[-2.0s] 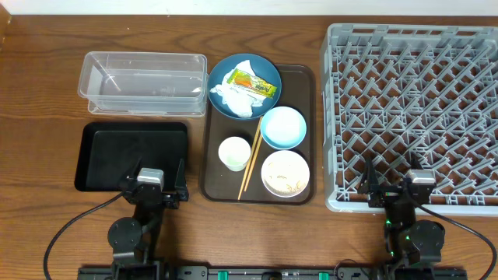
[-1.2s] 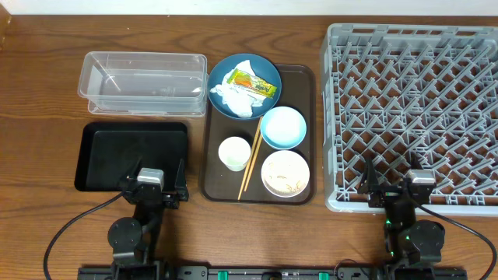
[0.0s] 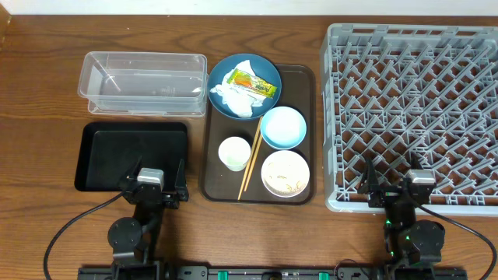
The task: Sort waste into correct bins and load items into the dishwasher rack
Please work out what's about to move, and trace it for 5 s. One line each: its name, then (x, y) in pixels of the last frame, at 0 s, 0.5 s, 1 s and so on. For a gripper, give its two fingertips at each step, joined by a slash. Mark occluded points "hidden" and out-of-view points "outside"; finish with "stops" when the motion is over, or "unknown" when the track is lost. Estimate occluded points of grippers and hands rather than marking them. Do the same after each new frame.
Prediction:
yellow-green snack wrapper: (252, 83) (252, 83) (252, 83) (252, 83) (252, 83) (252, 83) (252, 83) (250, 84) (247, 87) (238, 80) (196, 53)
crumpled white napkin: (238, 91) (238, 91) (238, 91) (238, 91) (238, 91) (238, 91) (238, 91) (239, 92) (241, 94) (234, 89) (191, 68)
robot's left gripper: (144, 155)/(183, 161) (144, 155)/(183, 161) (141, 155)/(182, 160) (132, 145)/(177, 150) (132, 84)/(177, 89) (197, 57)/(234, 64) (226, 69)/(259, 71) (226, 82)/(258, 78) (237, 85)/(243, 84) (243, 70)/(244, 70) (169, 41)/(170, 41)
robot's right gripper: (369, 157)/(410, 159) (370, 157)/(412, 159) (366, 157)/(407, 157) (379, 149)/(427, 145) (376, 109)/(424, 106) (358, 93)/(401, 90) (352, 108)/(392, 106) stops

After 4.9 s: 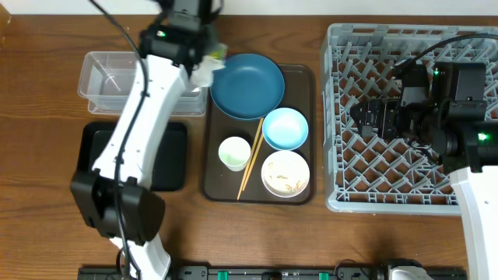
yellow-green snack wrapper: (205, 48) (160, 74) (160, 79) (160, 79) hidden (160, 79) stops
crumpled white napkin: (200, 64) (156, 82) (151, 84) hidden (151, 84) (151, 84) (151, 84) (151, 84) hidden hidden hidden
white cup: (234, 153) (234, 153) (234, 153) (234, 153) (234, 153) (233, 153) (233, 146) (244, 126) (253, 105) (258, 99) (263, 97)
robot's left gripper: (186, 39)/(187, 39) (141, 69)/(156, 54) (139, 63)/(170, 48) (154, 118)/(190, 111) (197, 135)/(225, 136) (207, 144)/(224, 146) (218, 146)/(219, 146) (230, 141)/(231, 141) (235, 105)/(236, 105) (247, 100)/(247, 100) (249, 101)/(249, 100)
robot's right gripper: (351, 111)/(391, 109) (352, 110)/(391, 109) (351, 109)/(391, 108) (351, 107)/(391, 105) (351, 107)/(391, 106) (351, 109)/(391, 108) (351, 110)/(391, 109) (344, 110)/(381, 108) (318, 98)/(337, 81) (305, 115)/(312, 88) (280, 108)/(283, 80)

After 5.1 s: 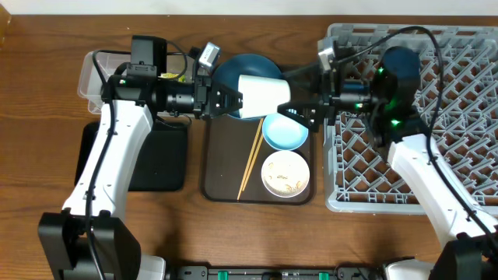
white cup: (264, 96) (267, 98) (267, 98) (318, 70) (343, 83) (359, 132) (365, 153) (361, 158) (357, 159) (354, 160) (350, 160)
robot's left gripper: (250, 101)/(250, 101) (254, 104)/(254, 104) (255, 105)/(256, 104) (255, 104)/(256, 102) (243, 102)/(251, 100) (209, 108)/(224, 107) (199, 110)/(214, 109) (198, 110)/(214, 109) (198, 110)/(214, 109) (200, 113)/(215, 111) (201, 113)/(217, 112)
robot's right gripper: (278, 109)/(280, 80) (275, 108)/(273, 91) (275, 107)/(273, 93) (328, 77)/(329, 68) (350, 86)/(358, 88) (356, 130)/(376, 133) (362, 146)/(382, 149) (354, 146)/(379, 150) (350, 130)/(386, 136) (312, 106)/(345, 105) (294, 107)/(324, 107)

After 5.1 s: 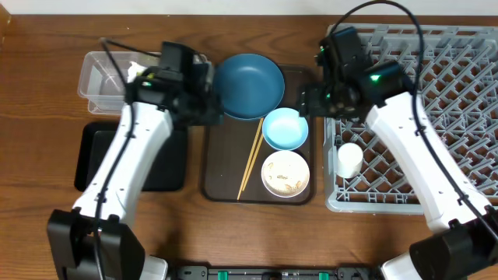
light blue bowl: (285, 129) (285, 129) (285, 129) (285, 129) (285, 129) (283, 129) (282, 127) (291, 95) (353, 56) hidden hidden
robot's left gripper: (209, 111)/(225, 112) (236, 123)/(254, 126) (235, 122)/(254, 123) (202, 114)/(220, 111) (196, 113)/(215, 110) (195, 114)/(214, 110) (195, 114)/(214, 111) (195, 114)/(215, 111) (191, 115)/(218, 110) stops
robot's right gripper: (301, 104)/(331, 106) (319, 106)/(349, 110) (293, 104)/(320, 106) (290, 117)/(311, 118) (295, 125)/(311, 125) (299, 126)/(306, 126) (303, 128)/(303, 128) (315, 103)/(315, 103) (401, 51)/(401, 51) (458, 37)/(458, 37) (447, 26)/(447, 26)

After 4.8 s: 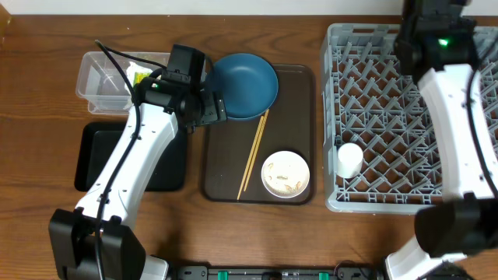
light blue bowl: hidden (405, 27) (397, 36) (391, 45) (378, 60) hidden hidden hidden hidden (365, 74) (365, 74)
robot's left gripper: (188, 115)/(221, 109) (188, 115)/(221, 109) (188, 115)/(222, 109) (187, 115)/(222, 109) (187, 115)/(222, 109) (187, 115)/(222, 109) (187, 115)/(222, 109) (194, 118)/(231, 111) (252, 138)/(286, 142) (278, 160)/(309, 164) (296, 172)/(320, 180)
robot's right gripper: (458, 27)/(458, 27) (431, 20)/(431, 20) (407, 26)/(407, 26) (404, 35)/(404, 35) (374, 51)/(397, 30) (361, 41)/(392, 17) (311, 78)/(353, 64) (302, 96)/(338, 88) (392, 74)/(436, 81) (394, 86)/(437, 94) (394, 89)/(436, 98)

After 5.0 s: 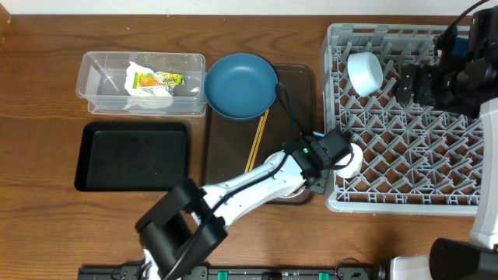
white bowl: (285, 173) (285, 173) (282, 172) (279, 170) (275, 162) (220, 144) (158, 138) (149, 140) (137, 137) (137, 131) (138, 125)
rice and food scraps: (285, 176) (285, 176) (282, 174) (279, 171) hidden (220, 146) (156, 140) (140, 146) (131, 164) (134, 163) (137, 163)
robot's left gripper: (296, 173)/(319, 181) (301, 176)/(313, 180) (302, 179)/(310, 182) (302, 176)/(303, 177) (300, 167)/(301, 167) (242, 137)/(243, 137) (172, 122)/(173, 121) (151, 123)/(151, 123) (130, 121)/(130, 120) (126, 112)/(126, 112) (125, 110)/(124, 109)

